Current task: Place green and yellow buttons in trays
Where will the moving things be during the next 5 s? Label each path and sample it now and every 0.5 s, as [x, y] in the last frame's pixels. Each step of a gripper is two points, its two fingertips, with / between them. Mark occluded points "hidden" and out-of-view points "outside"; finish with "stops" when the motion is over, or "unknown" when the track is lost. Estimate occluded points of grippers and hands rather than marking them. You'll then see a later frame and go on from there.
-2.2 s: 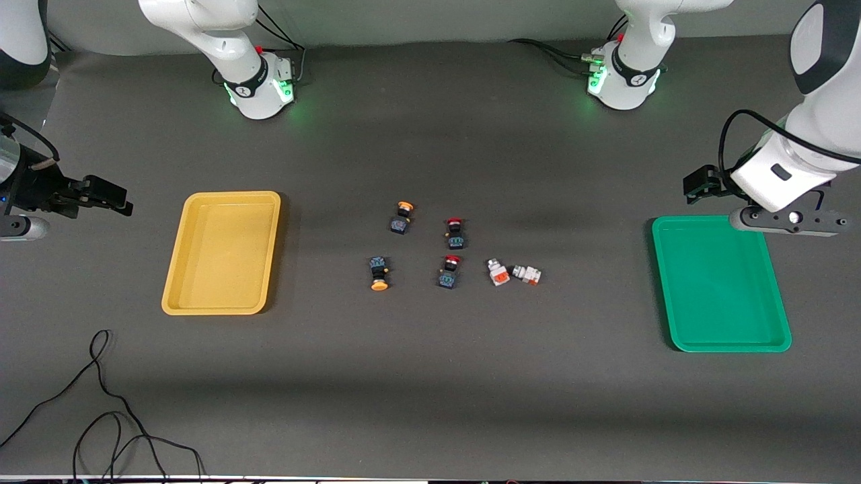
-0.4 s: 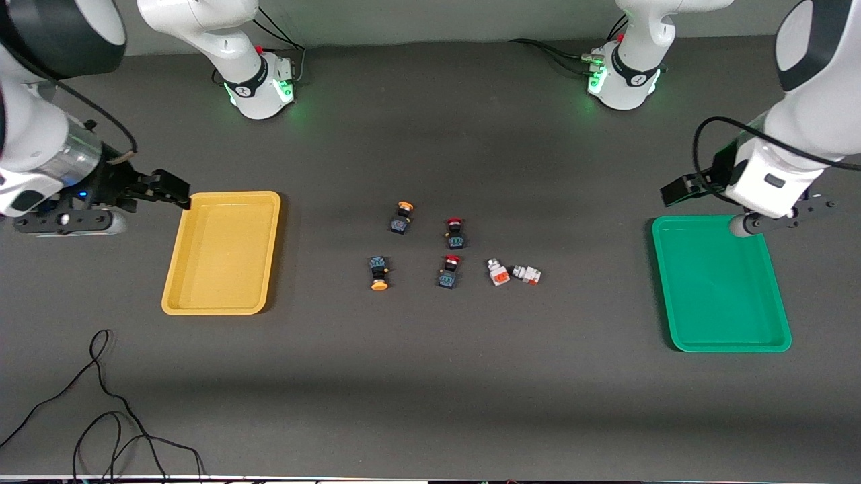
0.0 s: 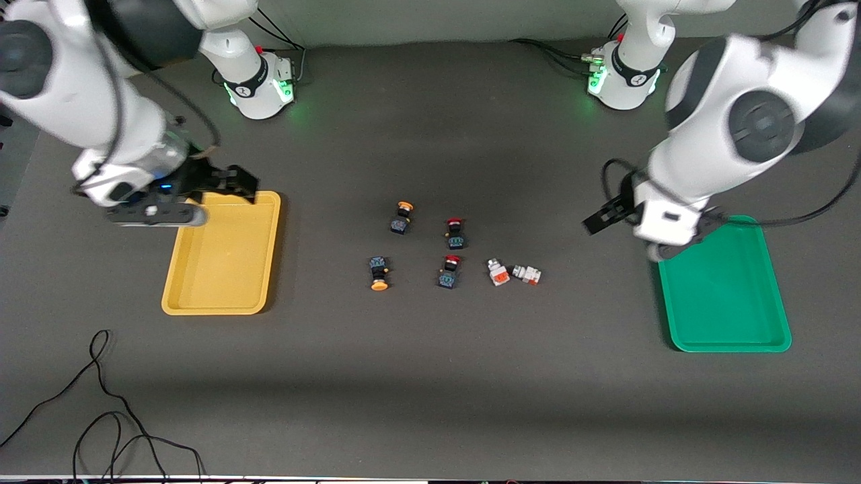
black button with yellow cap: [401, 216] [401, 216] [401, 216] [401, 216] [401, 216] [401, 216] [406, 215] [381, 201] [258, 218] [192, 234] [176, 242]
white and orange button: [527, 274] [527, 274] hidden hidden hidden hidden hidden [700, 236] [760, 245] [759, 258] [741, 269]
robot's left gripper: [590, 227]/[628, 202] [541, 271]/[568, 241] [519, 284]/[542, 256] [518, 288]/[539, 261] [518, 285]/[532, 269] [528, 280]/[537, 271] [581, 248]/[596, 243] [700, 235]/[717, 235] [764, 245]/[782, 247] [757, 261]/[773, 264] [735, 272]/[749, 274]
robot's right gripper: [206, 199]/[255, 200] [314, 182]/[357, 189] [359, 171]/[398, 181] [373, 208]/[405, 217] [380, 216]/[410, 225] [384, 223]/[409, 231] [394, 228]/[407, 233] [372, 206]/[389, 211] [258, 240]/[278, 243] [141, 251]/[160, 251] [171, 256]/[186, 255]

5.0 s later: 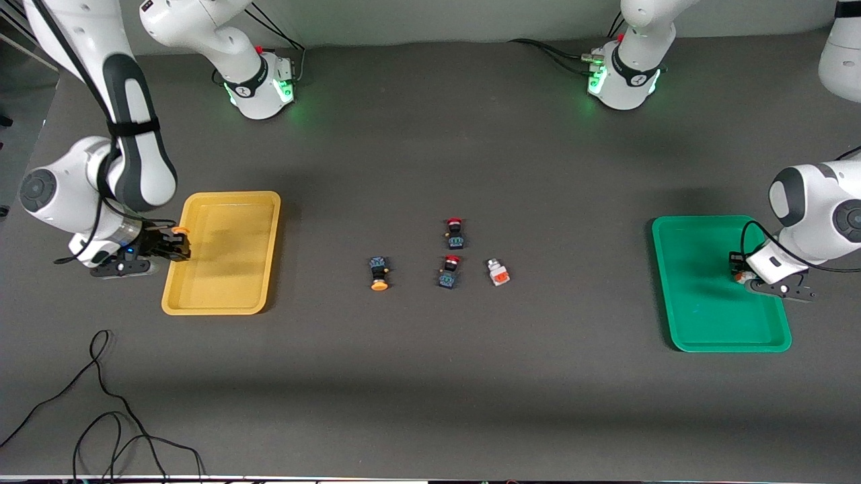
black button with yellow cap: [176, 242] [189, 255] [195, 261] [195, 261] hidden [195, 261] [195, 261] [195, 261] [195, 261] [195, 261] hidden
black button with yellow cap: [379, 274] [379, 274] [379, 274] [379, 274] [379, 274] [379, 274] [380, 274] [381, 275] [362, 271] [316, 259] [282, 255]
robot's left gripper: [735, 272]/[749, 274] [731, 272]/[762, 277] [739, 243]/[784, 247] [727, 230]/[769, 230] [594, 248]/[635, 237] [504, 272]/[539, 255] [481, 278]/[512, 261] [483, 281]/[512, 266] [491, 280]/[505, 272] [516, 272]/[531, 263] [614, 240]/[633, 232]
robot's right gripper: [171, 256]/[186, 254] [184, 266]/[198, 264] [166, 277]/[199, 271] [163, 283]/[203, 278] [293, 265]/[334, 264] [346, 263]/[385, 264] [354, 280]/[390, 281] [366, 282]/[389, 283] [370, 281]/[383, 281] [302, 268]/[317, 268] [190, 257]/[203, 255]

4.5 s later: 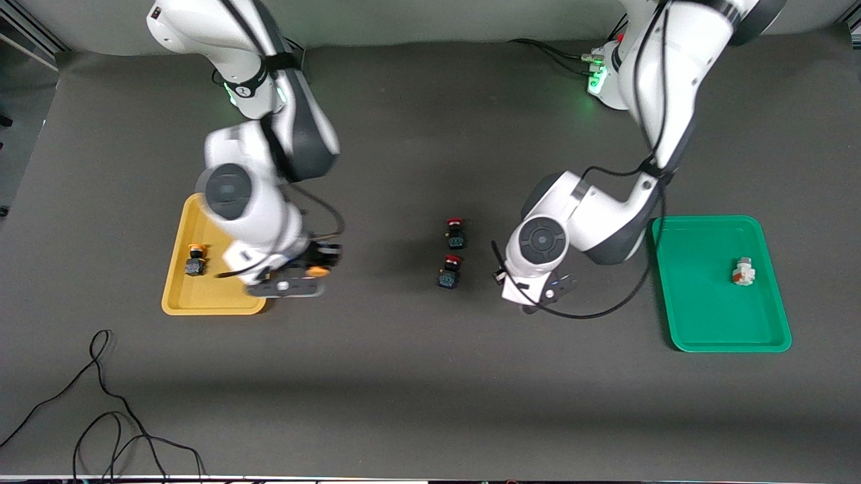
black button with yellow cap: [318, 259] [284, 256] [250, 252] [239, 255] stops
white and orange button: hidden hidden [774, 241] [759, 261] [722, 273] [706, 276] stops
robot's left gripper: [513, 273]/[528, 264] [606, 241]/[626, 233] [742, 237]/[765, 234] [747, 267]/[767, 268] [711, 277]/[727, 278] [696, 279]/[712, 280] [706, 271]/[744, 272] [755, 227]/[805, 228] [783, 188]/[843, 190] [767, 190]/[825, 195] [759, 185]/[818, 189]
robot's right gripper: [309, 268]/[324, 267] [190, 257]/[204, 256] [230, 255]/[241, 253] [227, 265]/[253, 260] [203, 269]/[239, 261] [164, 253]/[206, 243] [136, 231]/[185, 225] [101, 213]/[150, 208] [74, 202]/[123, 200] [70, 199]/[121, 198] [68, 199]/[119, 198]

